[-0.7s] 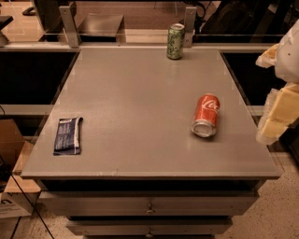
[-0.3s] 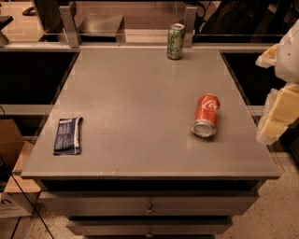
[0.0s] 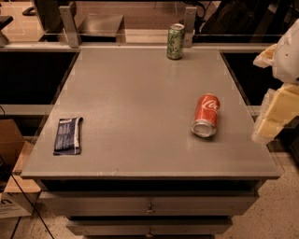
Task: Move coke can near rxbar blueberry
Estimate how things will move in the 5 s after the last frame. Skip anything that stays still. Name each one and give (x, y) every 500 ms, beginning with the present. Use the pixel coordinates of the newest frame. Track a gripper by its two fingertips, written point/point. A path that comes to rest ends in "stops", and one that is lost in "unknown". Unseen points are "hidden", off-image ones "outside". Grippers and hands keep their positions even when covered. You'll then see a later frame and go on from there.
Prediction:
red coke can: (206, 115) (206, 115) (206, 115) (206, 115) (206, 115) (206, 115) (205, 114) (204, 114) (198, 110) (186, 102) (159, 102)
robot gripper with yellow fingers: (259, 139)/(256, 63) (239, 135)/(241, 64) (221, 132)/(228, 69) (207, 130)/(219, 77) (201, 130)/(214, 84) (199, 130)/(209, 90) (197, 130)/(204, 96) (197, 130)/(203, 97) (191, 127)/(197, 92) (180, 120)/(185, 82) (155, 121)/(157, 81)

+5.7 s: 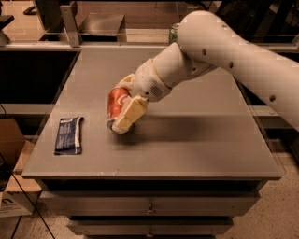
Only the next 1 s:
red coke can: (119, 110) (106, 114) (92, 118)
robot gripper with yellow fingers: (118, 129)/(117, 88) (104, 133)/(104, 91) (91, 137)/(92, 95)

